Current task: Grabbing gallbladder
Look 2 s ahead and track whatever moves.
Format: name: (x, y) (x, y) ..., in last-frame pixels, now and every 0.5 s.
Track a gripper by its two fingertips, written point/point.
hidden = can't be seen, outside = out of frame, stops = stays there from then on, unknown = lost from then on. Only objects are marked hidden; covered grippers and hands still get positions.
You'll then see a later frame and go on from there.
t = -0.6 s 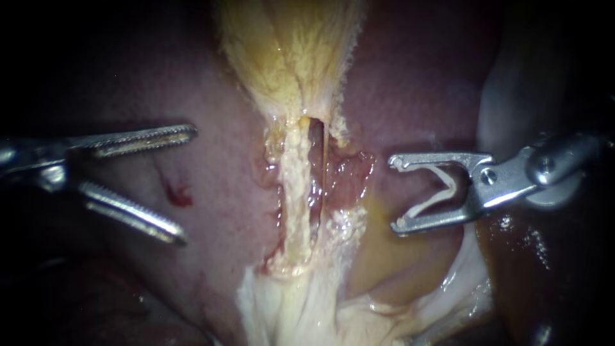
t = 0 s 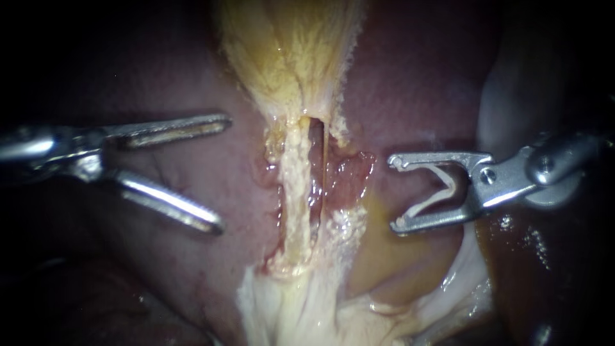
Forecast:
left gripper: (230, 121)/(220, 229) (244, 115)/(242, 203) (258, 110)/(264, 177) (273, 104)/(285, 152) (278, 115)/(283, 139)

